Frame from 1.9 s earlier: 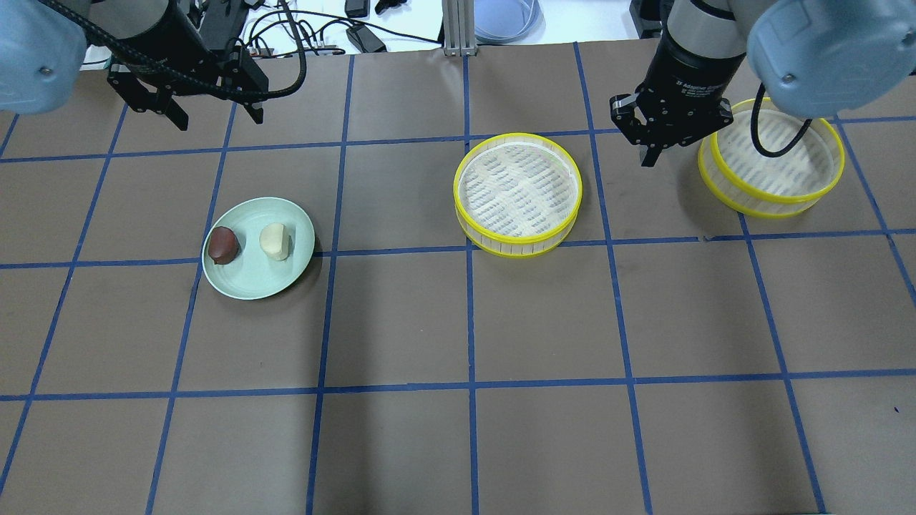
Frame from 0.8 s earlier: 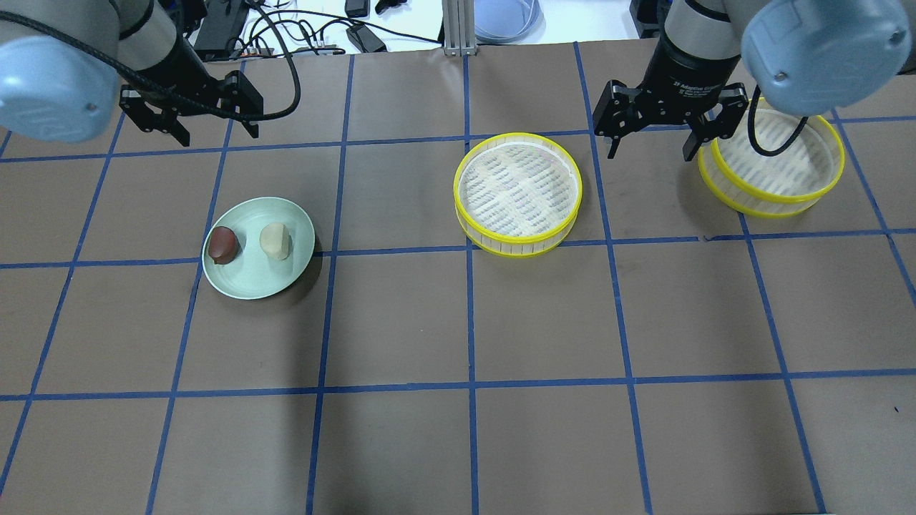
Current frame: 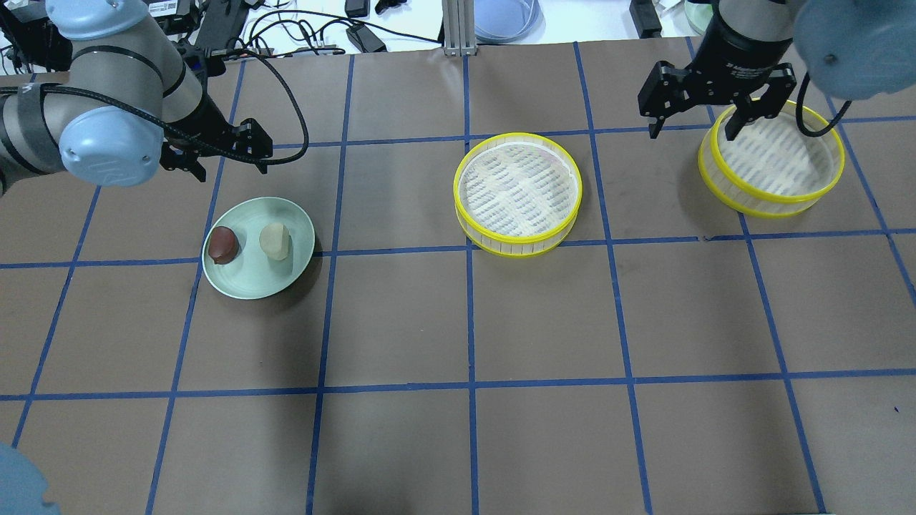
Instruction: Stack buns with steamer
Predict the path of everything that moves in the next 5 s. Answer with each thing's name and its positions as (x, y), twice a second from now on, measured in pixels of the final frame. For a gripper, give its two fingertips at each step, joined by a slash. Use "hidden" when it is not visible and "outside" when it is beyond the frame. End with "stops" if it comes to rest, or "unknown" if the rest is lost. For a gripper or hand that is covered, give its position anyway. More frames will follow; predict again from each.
white bun: (275, 242) (275, 242) (274, 242) (287, 231) (349, 182) (412, 133) (460, 153) (470, 168) (473, 173) stops
yellow-rimmed steamer tray: (771, 157) (771, 157) (771, 157) (771, 157) (771, 157) (771, 157) (781, 172) (788, 163) (770, 152) (753, 141) (681, 130)
robot's left gripper: (213, 183)/(268, 176) (234, 212)/(284, 207) (252, 234)/(293, 231) (268, 224)/(278, 223) (289, 156)/(294, 154) (403, 123)/(407, 121) (459, 150)/(462, 148) (460, 172)/(485, 154) (453, 168)/(492, 136) (389, 139)/(434, 114) (252, 140)/(301, 121)
robot's right gripper: (681, 130)/(750, 133) (784, 114)/(850, 114) (824, 121)/(881, 115) (814, 140)/(863, 132) (816, 155)/(856, 147) (828, 158)/(840, 155) (835, 156)/(840, 155) (849, 140)/(854, 138) (858, 127)/(863, 125) (827, 124)/(833, 123) (746, 116)/(751, 115)

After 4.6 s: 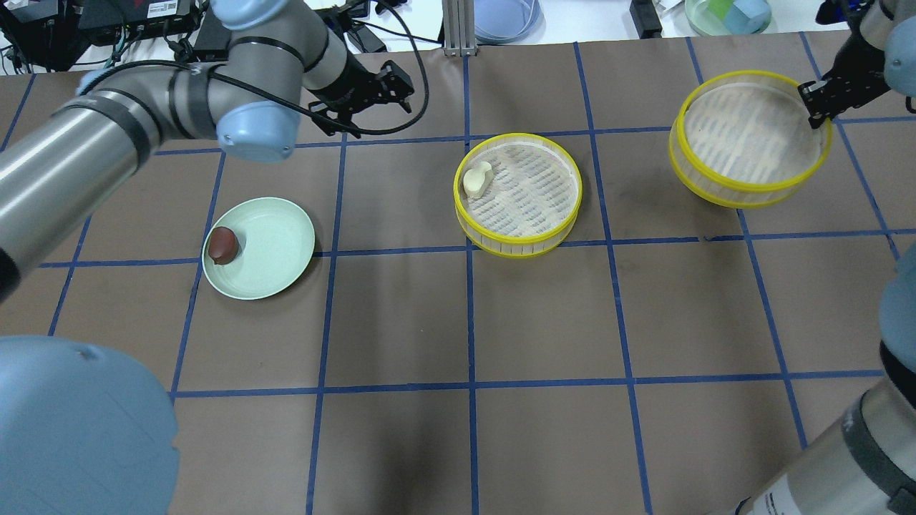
brown bun: (223, 245) (223, 245) (223, 245) (223, 245) (227, 248) (219, 236) (208, 214) (202, 199) (207, 193) (212, 188) (266, 160)
yellow-rimmed steamer tray: (750, 139) (665, 128) (565, 143) (527, 161) (521, 169) stops
robot's left gripper: (365, 133)/(411, 110) (232, 146)/(282, 130) (185, 206)/(236, 203) (202, 237)/(250, 235) (217, 244)/(243, 243) (221, 237)/(226, 237) (208, 209)/(213, 208) (202, 193)/(207, 193) (202, 192)/(207, 191) (208, 187)/(212, 186) (250, 155)/(255, 154)
robot's right gripper: (816, 123)/(821, 122) (726, 117)/(731, 117) (625, 140)/(631, 140) (589, 172)/(594, 173) (585, 174)/(590, 175) (585, 175)/(590, 176) (578, 173)/(598, 176) (572, 170)/(606, 177) (575, 159)/(611, 166) (601, 141)/(647, 146) (618, 115)/(695, 111)

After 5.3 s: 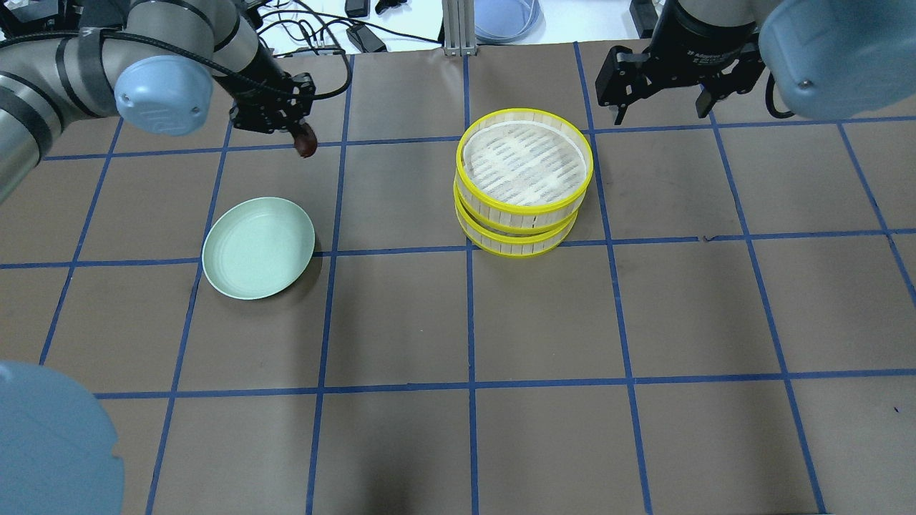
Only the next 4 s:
brown bun: (303, 140) (409, 108) (459, 120) (478, 135) (491, 137) (492, 146) stops
robot's left gripper: (311, 130)/(315, 128) (409, 101)/(412, 97) (461, 122)/(464, 118) (475, 149)/(488, 131) (464, 160)/(496, 114) (458, 151)/(492, 104) (372, 128)/(421, 104) (207, 119)/(268, 111) (156, 129)/(226, 128)

